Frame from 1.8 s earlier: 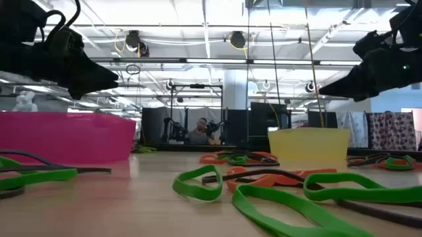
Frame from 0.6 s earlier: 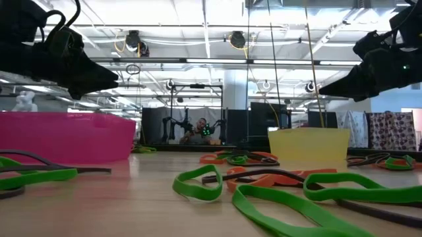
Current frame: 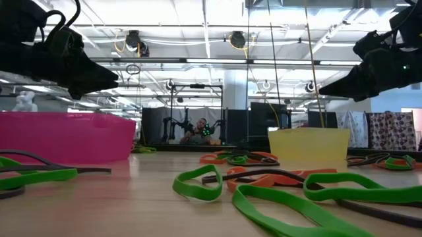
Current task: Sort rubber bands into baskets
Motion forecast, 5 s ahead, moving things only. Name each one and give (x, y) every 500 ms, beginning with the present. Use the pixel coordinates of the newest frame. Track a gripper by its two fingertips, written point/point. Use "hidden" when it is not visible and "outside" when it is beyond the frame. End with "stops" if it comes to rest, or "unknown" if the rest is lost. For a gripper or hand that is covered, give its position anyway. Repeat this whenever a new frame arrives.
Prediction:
robot's left gripper: (117, 87)/(117, 81) (117, 87)/(117, 81) (117, 87)/(117, 81) (117, 87)/(117, 81) (118, 83)/(118, 76) (118, 82)/(118, 73) (124, 47)/(118, 34) (111, 23)/(95, 3) (84, 46)/(57, 27) (75, 67)/(46, 53) (80, 53)/(77, 51)
robot's right gripper: (319, 94)/(319, 94) (319, 94)/(319, 94) (319, 94)/(319, 94) (319, 94)/(319, 94) (317, 89)/(317, 89) (309, 59)/(309, 59) (278, 36)/(278, 36) (211, 29)/(211, 29) (168, 45)/(168, 45) (182, 96)/(181, 97) (181, 141)/(182, 141)

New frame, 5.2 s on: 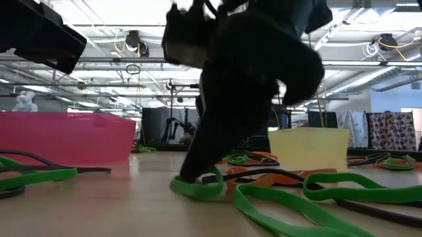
green rubber band: (196, 184) (206, 164) (237, 113) (281, 91) (301, 107) (302, 135) hidden hidden hidden hidden hidden
robot's left gripper: (83, 50)/(81, 48) (93, 54)/(91, 53) (93, 54)/(91, 53) (93, 55)/(91, 53) (95, 58)/(93, 56) (95, 60)/(93, 59) (93, 62)/(91, 61) (95, 62)/(93, 61) stops
robot's right gripper: (192, 177)/(191, 173) (199, 180)/(199, 180) (213, 104)/(213, 104) (280, 70)/(280, 70) (302, 101)/(303, 101) (300, 110)/(303, 107) (302, 100)/(306, 105) (260, 73)/(261, 82) (247, 119)/(250, 125) (373, 138)/(370, 141) (384, 146)/(384, 144)

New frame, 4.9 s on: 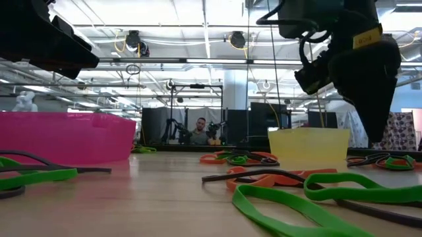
green rubber band: (400, 163) (400, 163) (402, 163) (394, 152) (345, 119) (310, 106) (298, 118) (289, 123) hidden hidden hidden
robot's left gripper: (97, 63)/(95, 61) (97, 64)/(95, 63) (97, 64)/(95, 63) (97, 64)/(96, 62) (97, 64)/(96, 62) (126, 58)/(126, 57) (115, 14)/(115, 14) (126, 44)/(126, 43) (147, 52)/(147, 51) (157, 70)/(158, 70) (163, 70)/(163, 70)
robot's right gripper: (380, 142)/(379, 141) (392, 157)/(392, 155) (401, 170)/(401, 168) (388, 143)/(388, 143) (343, 87)/(343, 87) (302, 97)/(302, 97) (296, 105)/(296, 105) (289, 112)/(290, 112) (269, 112)/(273, 111) (232, 128)/(234, 128) (233, 157)/(235, 156)

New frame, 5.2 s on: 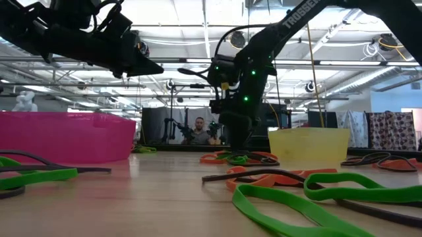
green rubber band: (236, 154) (236, 154) (257, 143) (280, 132) (291, 136) hidden hidden hidden hidden hidden hidden
robot's left gripper: (163, 70)/(164, 70) (164, 72)/(165, 72) (164, 72)/(165, 72) (163, 78)/(163, 77) (163, 76)/(164, 76) (163, 83)/(163, 82) (147, 96)/(147, 96) (136, 104)/(137, 104) (122, 96)/(123, 96) (113, 93)/(114, 93) (123, 104)/(123, 104)
robot's right gripper: (234, 158)/(236, 157) (242, 157)/(242, 157) (240, 107)/(240, 107) (287, 115)/(287, 115) (294, 130)/(294, 130) (296, 131)/(297, 129) (294, 127)/(294, 125) (230, 100)/(232, 100) (179, 124)/(181, 124) (168, 136)/(169, 135) (181, 117)/(181, 116)

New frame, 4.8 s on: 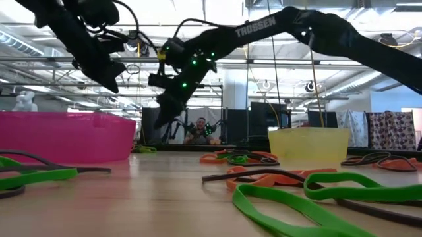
green rubber band: (144, 150) (144, 150) (144, 150) (144, 150) (144, 150) (144, 150) (144, 150) (154, 127) (170, 110) (186, 106) (202, 103)
robot's left gripper: (117, 93)/(118, 93) (135, 118)/(135, 118) (149, 130)/(149, 131) (152, 131)/(152, 132) (160, 124)/(162, 126) (153, 149)/(154, 152) (152, 150)/(153, 153) (165, 132)/(165, 132) (184, 86)/(184, 86) (213, 75)/(213, 75) (216, 94)/(216, 94)
robot's right gripper: (157, 127)/(158, 126) (216, 90)/(216, 91) (255, 90)/(255, 91) (266, 89)/(266, 91) (266, 87)/(265, 90) (266, 88)/(265, 90) (266, 88)/(265, 90) (264, 86)/(263, 88) (245, 82)/(244, 83) (221, 88)/(222, 90) (214, 95)/(215, 100)

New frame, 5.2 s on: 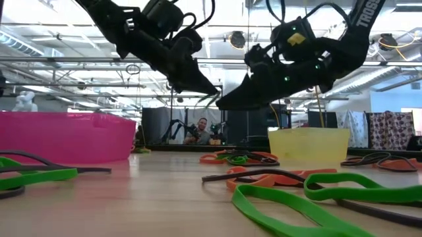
green rubber band: (208, 101) (210, 104) (217, 110) (235, 115) (289, 119) (301, 132) (299, 138) (298, 142) stops
robot's left gripper: (216, 93)/(216, 93) (217, 92)/(217, 92) (217, 92)/(217, 91) (207, 98)/(208, 97) (164, 117)/(166, 121) (131, 88)/(135, 93) (130, 69)/(135, 70) (132, 70)/(135, 69) (132, 74)/(135, 73) (134, 73)/(136, 71) (133, 76)/(134, 74)
robot's right gripper: (216, 105)/(219, 109) (213, 95)/(216, 101) (214, 96)/(215, 98) (232, 99)/(232, 99) (291, 110)/(291, 110) (300, 122)/(301, 122) (307, 104)/(309, 105) (236, 41)/(235, 46) (173, 27)/(170, 31) (71, 88)/(73, 90) (53, 120)/(56, 121)

